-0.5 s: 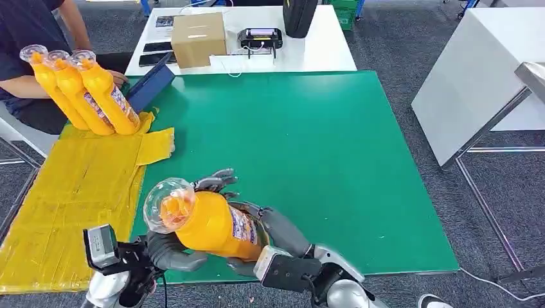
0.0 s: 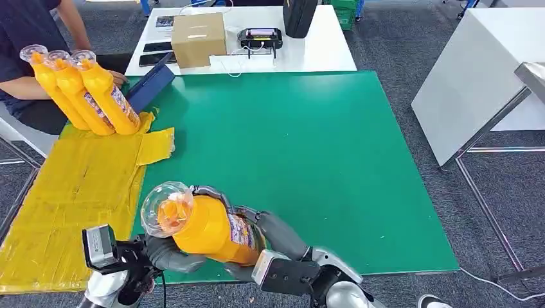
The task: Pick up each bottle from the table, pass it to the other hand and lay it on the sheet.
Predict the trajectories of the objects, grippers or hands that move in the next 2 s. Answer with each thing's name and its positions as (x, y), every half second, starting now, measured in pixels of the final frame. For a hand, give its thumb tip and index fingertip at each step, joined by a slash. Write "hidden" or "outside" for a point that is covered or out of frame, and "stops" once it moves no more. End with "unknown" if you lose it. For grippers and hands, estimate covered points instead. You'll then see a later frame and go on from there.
orange drink bottle: (209, 227) (205, 202) (171, 198) (136, 195) (115, 193)
left robot hand: (203, 259)/(227, 205) (212, 226)/(192, 172) (178, 219)/(174, 174) (145, 211)/(156, 176) (124, 207)/(145, 178)
right robot hand: (226, 266)/(232, 209) (249, 282)/(250, 194) (286, 274)/(276, 190) (323, 266)/(302, 186) (346, 261)/(318, 184)

